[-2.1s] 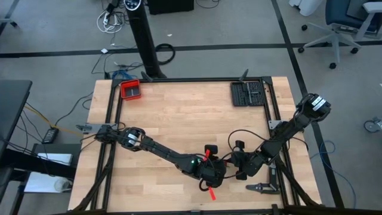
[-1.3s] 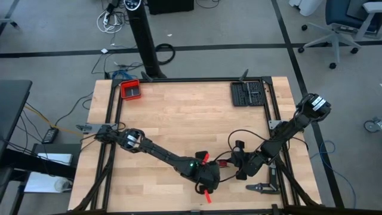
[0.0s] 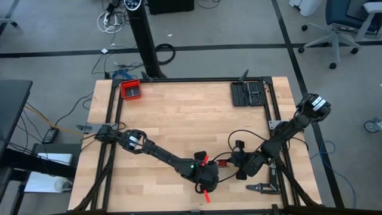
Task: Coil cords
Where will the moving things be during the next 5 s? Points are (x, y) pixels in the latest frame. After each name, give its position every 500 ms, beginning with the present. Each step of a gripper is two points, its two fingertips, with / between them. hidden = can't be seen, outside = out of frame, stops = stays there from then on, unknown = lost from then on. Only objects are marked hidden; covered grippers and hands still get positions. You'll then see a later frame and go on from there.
robot's left gripper: (209, 168)/(210, 168) (209, 158)/(209, 158) (217, 160)/(217, 160) (221, 163)/(221, 163) (222, 161)/(222, 164) (223, 160)/(222, 163) (225, 160)/(225, 163) (227, 161)/(227, 164) (229, 162)/(229, 165) stops

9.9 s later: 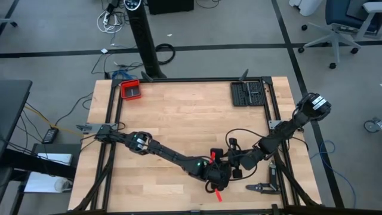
robot's left gripper: (226, 165)/(226, 165) (226, 162)/(226, 166) (225, 162)/(226, 169) (226, 169)/(228, 176) (202, 171)/(204, 177) (194, 160)/(196, 166) (199, 157)/(200, 162) (201, 160)/(201, 161) (207, 155)/(207, 155) (214, 158)/(214, 158) (215, 156)/(215, 156)
robot's right gripper: (220, 161)/(220, 157) (220, 159)/(220, 158) (220, 156)/(220, 156) (220, 155)/(220, 155) (220, 155)/(220, 155) (220, 155)/(220, 155) (220, 155)/(220, 155) (220, 156)/(220, 156) (220, 156)/(220, 156) (219, 154)/(219, 154) (217, 153)/(217, 153)

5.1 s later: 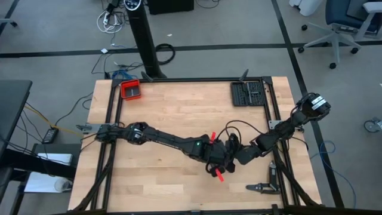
red wire spool: hidden hidden hidden hidden hidden hidden hidden hidden (214, 135) (220, 144) (226, 153)
robot's left gripper: (216, 155)/(216, 155) (216, 154)/(216, 154) (216, 152)/(216, 152) (217, 145)/(217, 145) (218, 142)/(218, 143) (218, 140)/(219, 145) (216, 137)/(218, 141) (217, 138)/(220, 142) (222, 139)/(225, 143) (222, 145)/(224, 149) (217, 153)/(220, 157)
robot's right gripper: (217, 152)/(217, 152) (216, 148)/(216, 148) (216, 147)/(216, 147) (216, 143)/(216, 143) (213, 140)/(213, 140) (214, 139)/(214, 138) (214, 137)/(214, 137) (215, 134)/(215, 134) (218, 133)/(218, 133) (226, 144)/(226, 144) (230, 150)/(230, 150)

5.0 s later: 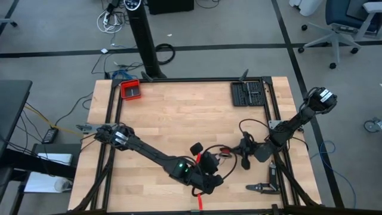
red wire spool: (226, 153) (225, 154) (223, 154) (224, 159) (226, 163) (225, 162) (223, 158) (219, 150) (219, 147) (220, 144) (223, 138)
robot's left gripper: (217, 153)/(220, 157) (215, 168)/(217, 172) (218, 166)/(220, 169) (215, 163)/(217, 167) (217, 158)/(219, 162) (221, 158)/(222, 161) (220, 155)/(220, 155) (215, 149)/(215, 149) (215, 147)/(215, 147) (215, 145)/(215, 145) (222, 138)/(222, 138)
robot's right gripper: (230, 150)/(230, 150) (230, 152)/(230, 152) (228, 150)/(228, 150) (230, 158)/(230, 158) (230, 161)/(230, 161) (228, 160)/(228, 160) (227, 156)/(227, 153) (231, 149)/(231, 144) (232, 151)/(232, 146) (231, 148)/(231, 148) (223, 152)/(223, 152)

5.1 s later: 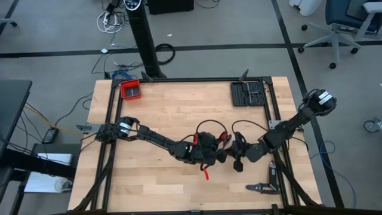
red wire spool: (224, 137) (223, 139) (222, 141) (221, 143) (220, 145) (220, 146) (220, 159) stops
robot's left gripper: (221, 138)/(221, 138) (218, 140)/(218, 140) (218, 142)/(218, 142) (215, 146)/(215, 146) (214, 150)/(214, 150) (215, 152)/(215, 152) (216, 159)/(216, 159) (212, 157)/(212, 157) stops
robot's right gripper: (222, 152)/(222, 152) (221, 149)/(221, 149) (217, 147)/(217, 147) (220, 146)/(220, 146) (224, 142)/(224, 142) (226, 139)/(226, 139) (227, 141)/(228, 139) (230, 149)/(230, 147) (227, 155)/(227, 152) (227, 156)/(226, 152) (224, 156)/(223, 153)

